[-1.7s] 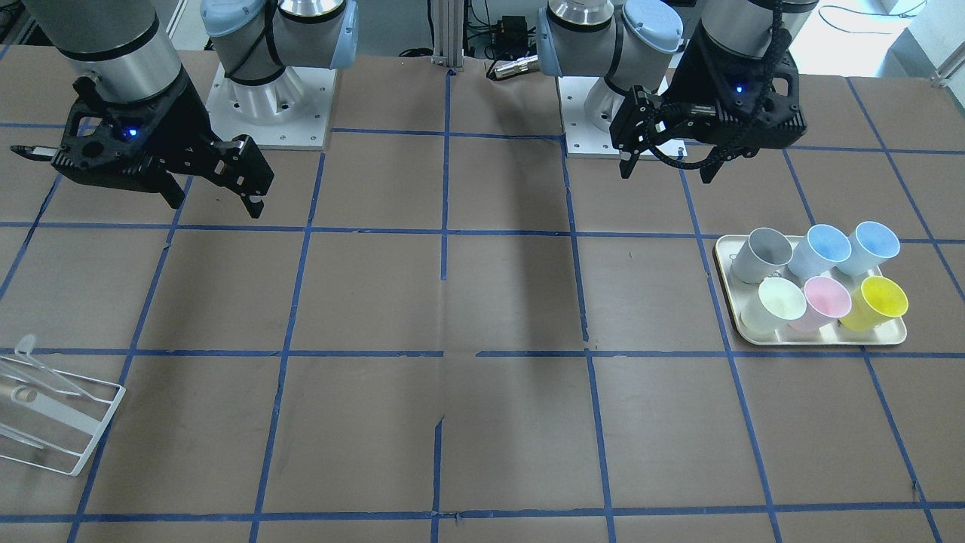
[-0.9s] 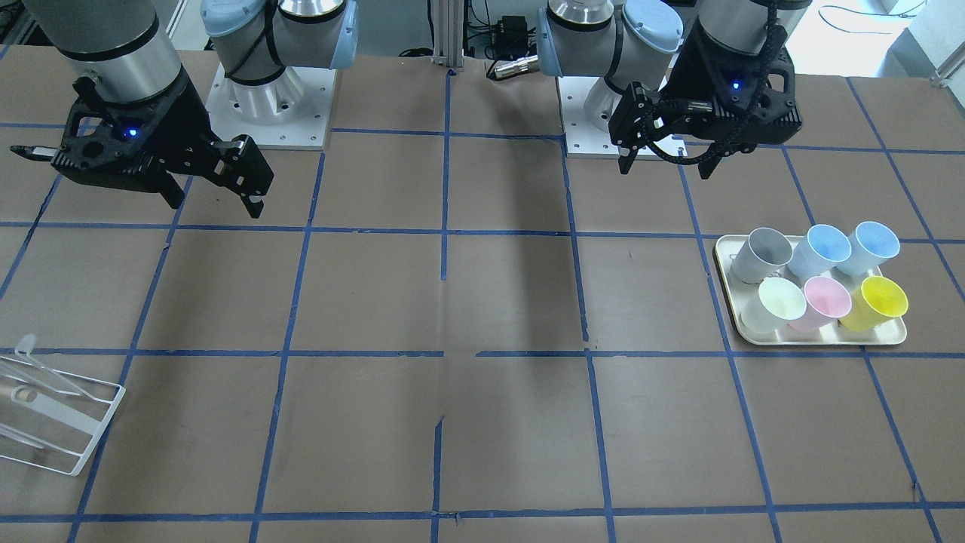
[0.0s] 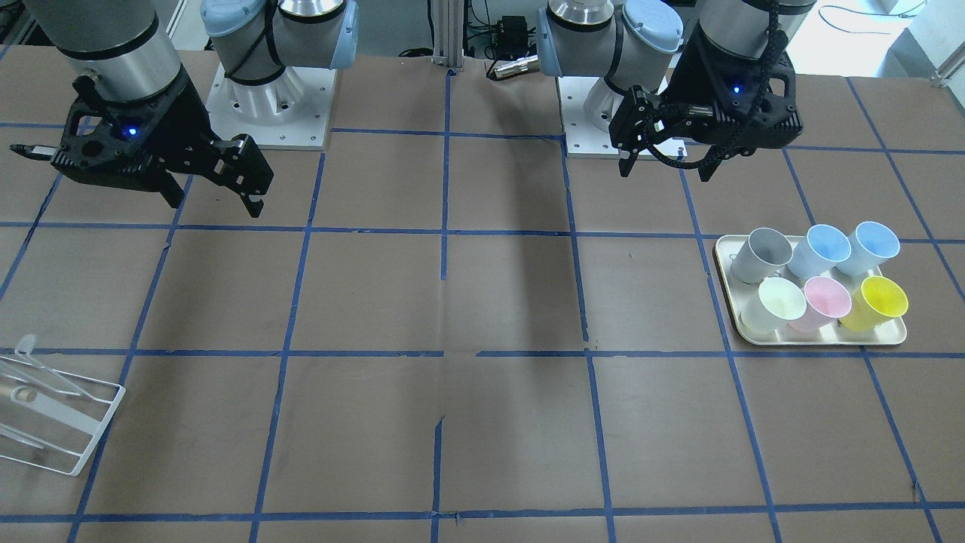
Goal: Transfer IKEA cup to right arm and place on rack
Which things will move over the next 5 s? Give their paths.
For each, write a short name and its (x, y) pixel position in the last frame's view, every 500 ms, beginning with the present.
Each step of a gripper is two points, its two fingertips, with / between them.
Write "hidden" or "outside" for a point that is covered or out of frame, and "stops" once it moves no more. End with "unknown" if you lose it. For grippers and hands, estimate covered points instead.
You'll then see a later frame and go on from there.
robot's left gripper: (698, 177)/(626, 172) (698, 175)/(626, 171) (720, 174)/(648, 173) (832, 179)/(763, 178) (941, 180)/(878, 173) outside/(926, 193) (962, 224)/(914, 213) (935, 241)/(890, 230) (911, 249)/(870, 238) (892, 252)/(871, 246) (896, 248)/(895, 248)

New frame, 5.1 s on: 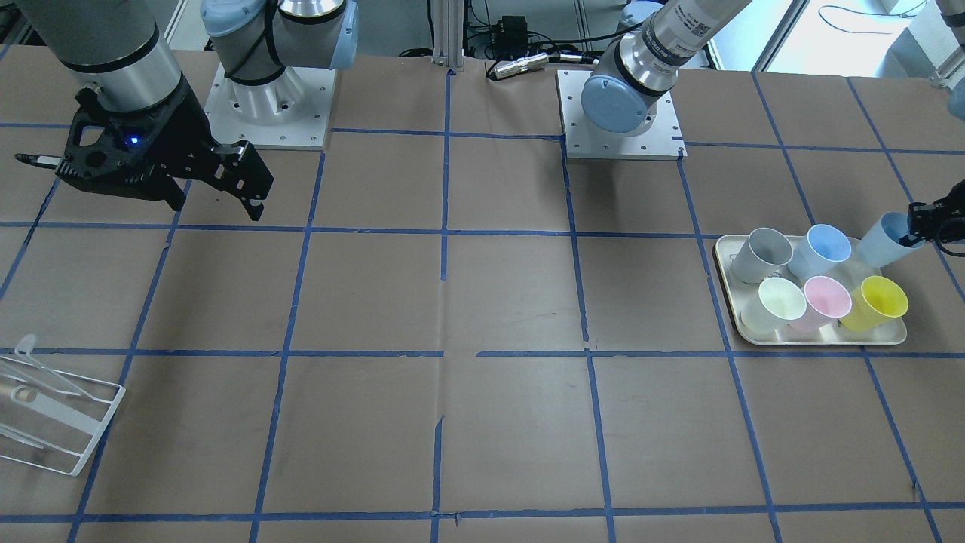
light blue cup: (887, 240) (928, 209) (832, 203) (714, 200) (610, 176) (516, 136) (475, 119) (469, 117) (465, 118) (467, 122) (468, 127)
robot's left gripper: (906, 245)/(905, 245) (955, 219)/(953, 218) (886, 209)/(884, 208) (722, 226)/(721, 225) (600, 204)/(600, 202) (480, 158)/(480, 155) (467, 146)/(468, 144) (459, 145)/(459, 142) stops
robot's right gripper: (255, 214)/(185, 205) (279, 218)/(217, 208) (301, 210)/(270, 193) (319, 178)/(320, 150) (343, 146)/(351, 106) (387, 127)/(390, 79) (393, 134)/(397, 80) (390, 160)/(400, 96) (419, 165)/(425, 102) (438, 166)/(440, 105) (445, 156)/(447, 108)

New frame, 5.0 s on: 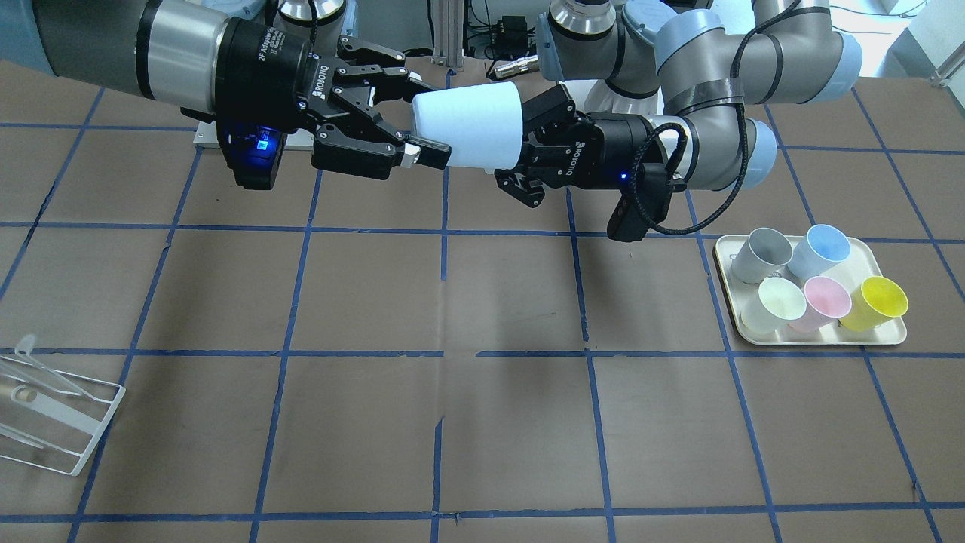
light blue cup: (469, 127) (459, 130) (449, 133) (409, 156) (369, 178) (292, 197) (202, 219) (112, 243) (49, 272) (37, 311) (33, 323)
robot's left gripper: (455, 147)/(455, 143) (457, 176)/(469, 114) (462, 168)/(473, 93) (464, 164)/(470, 90) (480, 190)/(472, 123) (588, 247)/(542, 210) (739, 213)/(671, 207) (759, 203)/(688, 209) (751, 217)/(676, 221) stops
robot's right gripper: (445, 156)/(446, 108) (441, 157)/(443, 111) (419, 176)/(424, 130) (394, 189)/(402, 144) (345, 208)/(354, 167) (278, 219)/(269, 191) (193, 219)/(158, 195) (103, 242)/(53, 216) (39, 292)/outside (18, 324)/outside (13, 338)/outside

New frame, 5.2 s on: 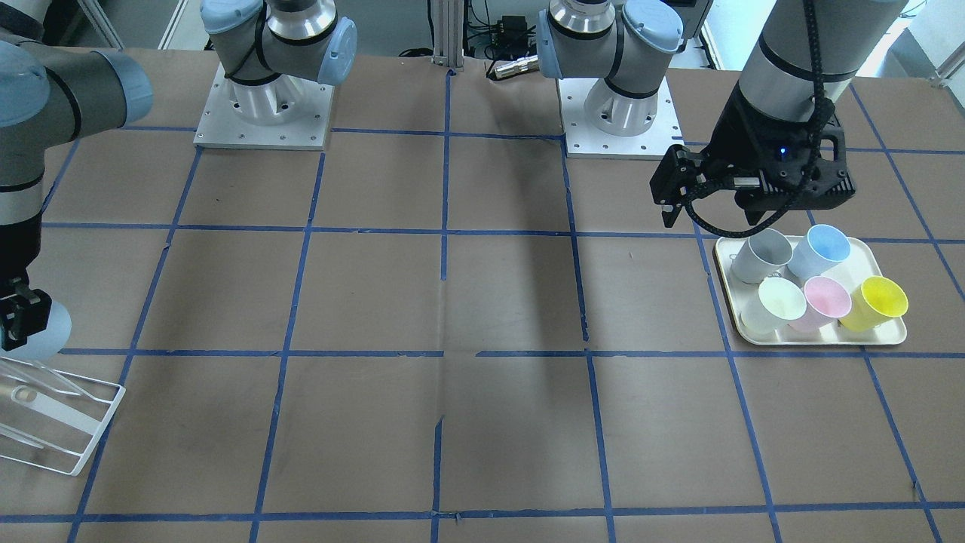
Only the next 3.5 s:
light blue cup: (32, 327) (29, 332) (26, 337) (31, 344) (39, 352) stops
robot's right gripper: (13, 342)/outside (8, 348)/outside (6, 351)/outside (10, 352)/outside (13, 329)/outside (112, 235)/(50, 204) (237, 181)/(168, 166) (290, 176)/(221, 169)

